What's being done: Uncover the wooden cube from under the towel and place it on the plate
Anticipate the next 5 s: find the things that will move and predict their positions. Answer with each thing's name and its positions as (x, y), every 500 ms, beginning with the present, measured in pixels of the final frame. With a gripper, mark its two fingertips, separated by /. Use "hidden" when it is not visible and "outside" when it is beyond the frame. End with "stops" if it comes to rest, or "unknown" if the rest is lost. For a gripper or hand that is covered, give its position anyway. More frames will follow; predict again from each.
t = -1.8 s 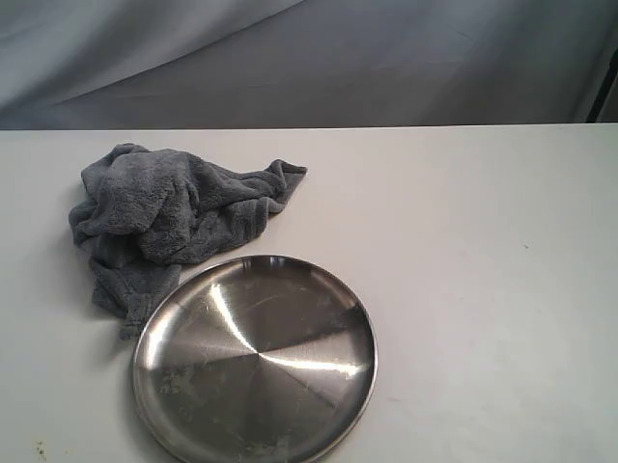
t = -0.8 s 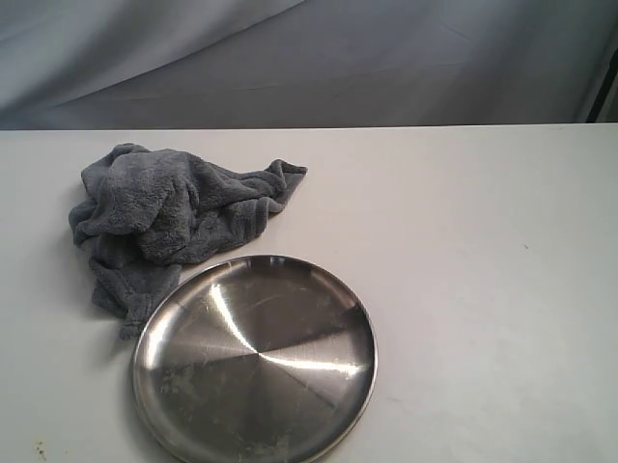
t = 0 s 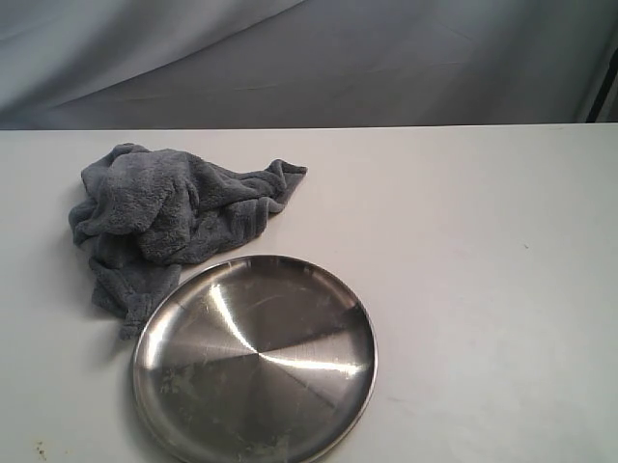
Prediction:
robot's left gripper: outside outside outside outside outside outside outside (76, 45)/(77, 45) (101, 145)/(102, 145) (182, 115)/(182, 115) (150, 33)/(150, 33)

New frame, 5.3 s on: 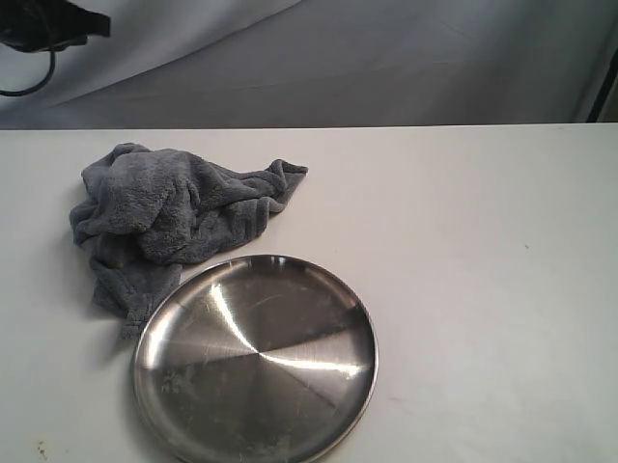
grey towel: (170, 222) (170, 222) (170, 222) (170, 222) (170, 222) (170, 221) (171, 219) (167, 213) (147, 199) (133, 187) (129, 175)
robot's left gripper: (83, 38)/(83, 38) (58, 130)/(58, 130) (94, 163)/(108, 166) (95, 163)/(147, 169) (119, 185)/(168, 185) (125, 182)/(162, 182) (127, 187)/(151, 188) (122, 168)/(129, 169) (104, 123)/(112, 124) (84, 72)/(92, 74) (76, 50)/(84, 52)

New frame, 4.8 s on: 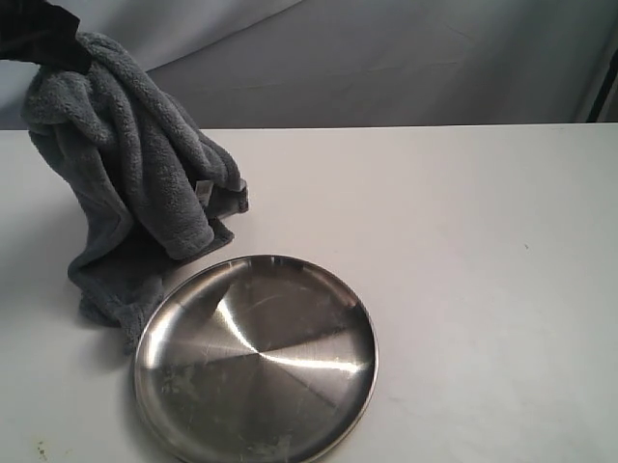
grey towel: (129, 181) (129, 166) (121, 159) (112, 152) (103, 149) (77, 172) (21, 178) (21, 222) (28, 266) (34, 290) (36, 297)
robot's left gripper: (80, 62)/(89, 63) (90, 34)/(98, 35) (107, 21)/(114, 21) outside outside outside outside outside outside outside outside/(21, 230)

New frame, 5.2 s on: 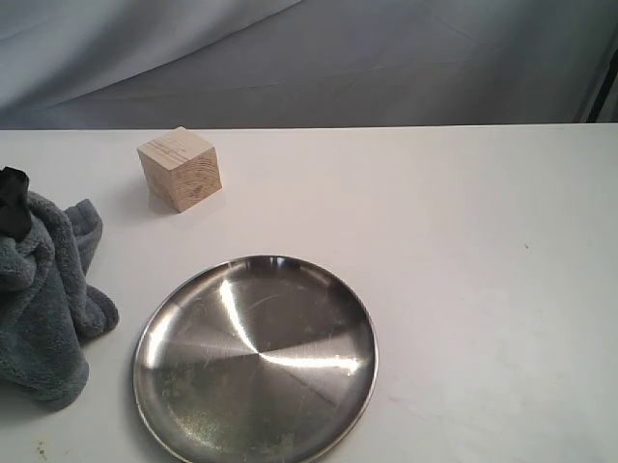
robot's left gripper: outside/(21, 230) outside outside (18, 259)/(19, 259) (34, 268)/(34, 268) (43, 154)/(68, 159) (103, 108)/(147, 124) (81, 74)/(140, 107) (98, 81)/(152, 131) (117, 105)/(165, 153) (145, 81)/(193, 120)

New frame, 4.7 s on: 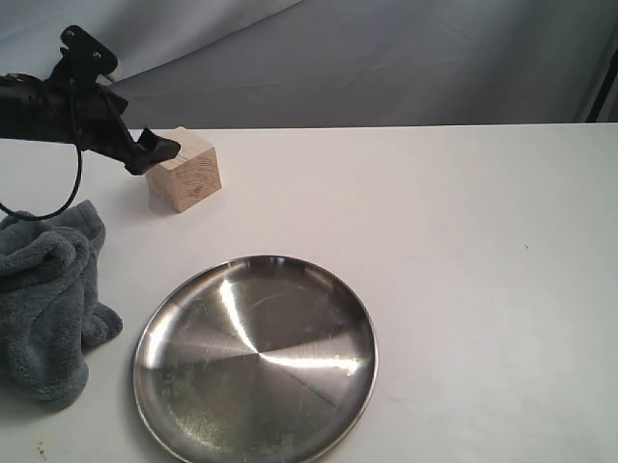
wooden cube: (180, 170) (180, 170) (180, 169) (181, 168) (184, 164) (183, 180) (208, 235) (227, 293) (237, 319) (245, 328) (249, 333)
robot's left gripper: (129, 107)/(178, 150) (156, 114)/(197, 152) (160, 141)/(199, 177) (164, 147)/(199, 175) (179, 152)/(207, 180) (173, 150)/(194, 179) (218, 197)/(246, 250) (208, 271)/(239, 327) (225, 281)/(257, 341) (228, 299)/(263, 351) (233, 300)/(267, 352)

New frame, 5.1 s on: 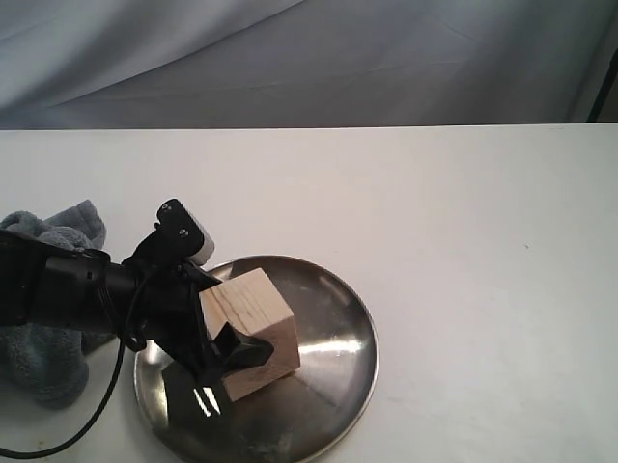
robot's left gripper: (232, 298)/(270, 355) (232, 285)/(273, 348) (193, 173)/(252, 246) (88, 63)/(183, 141) (69, 36)/(69, 36) (61, 34)/(61, 35) outside outside outside outside outside

